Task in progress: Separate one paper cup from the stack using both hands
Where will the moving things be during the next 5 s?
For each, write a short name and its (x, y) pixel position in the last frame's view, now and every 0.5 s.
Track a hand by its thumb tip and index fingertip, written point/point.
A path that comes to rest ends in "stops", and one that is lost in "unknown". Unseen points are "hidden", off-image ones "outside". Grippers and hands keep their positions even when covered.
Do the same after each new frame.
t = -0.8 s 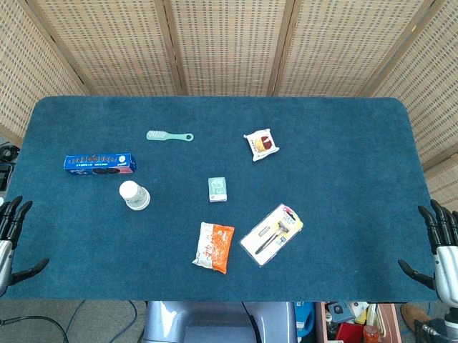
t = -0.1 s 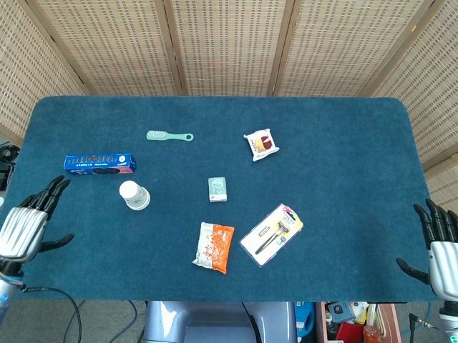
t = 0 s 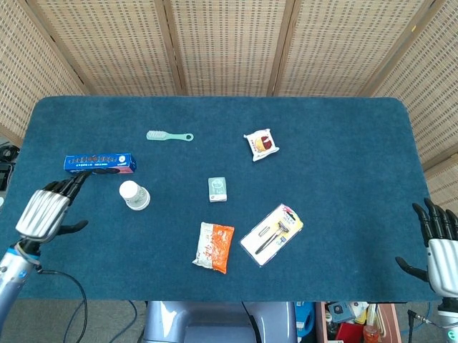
stack of white paper cups: (135, 195) (135, 195) (135, 195) (135, 195) (134, 193) (142, 186) (190, 185) (241, 191) (256, 196) (257, 199) (257, 201)
white paper cup with blue flower print: (136, 197) (136, 197) (136, 197) (136, 197) (136, 194) (145, 186) (194, 186) (245, 193) (261, 198) (262, 201) (262, 203)
left robot hand: (87, 222)/(91, 172) (125, 203)/(141, 164) (126, 204)/(140, 171) (127, 203)/(138, 176) (127, 201)/(134, 176) (132, 194)/(133, 170) (176, 192)/(175, 168) (226, 197)/(227, 173) (244, 201)/(245, 177) (245, 204)/(246, 181) (244, 206)/(245, 183)
right robot hand: (396, 258)/(413, 204) (401, 254)/(419, 202) (402, 253)/(420, 200) (402, 253)/(420, 200) (400, 254)/(418, 201) (394, 250)/(405, 197) (371, 231)/(370, 191) (328, 216)/(318, 191) (288, 213)/(274, 195) (276, 212)/(260, 196) (276, 212)/(261, 196)

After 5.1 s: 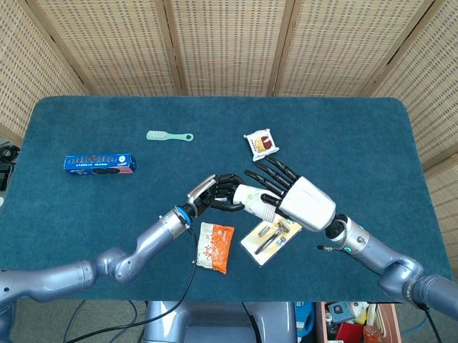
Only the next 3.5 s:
stack of white paper cups: (256, 202) (256, 202) (254, 201) (240, 194) (200, 182) (152, 187) (136, 193) (138, 195)
white paper cup with blue flower print: (261, 204) (261, 204) (263, 204) (273, 206) (294, 207) (309, 207) (311, 206) (308, 202)
left robot hand: (244, 207)/(245, 184) (244, 207)/(245, 184) (243, 206)/(243, 183) (229, 199)/(229, 177) (191, 189)/(191, 167) (144, 194)/(148, 171) (125, 202)/(134, 167) (115, 203)/(119, 155)
right robot hand: (276, 212)/(261, 197) (275, 212)/(262, 199) (277, 212)/(264, 200) (288, 214)/(275, 202) (306, 214)/(295, 204) (302, 210)/(295, 202) (294, 206)/(279, 195) (314, 200)/(295, 167)

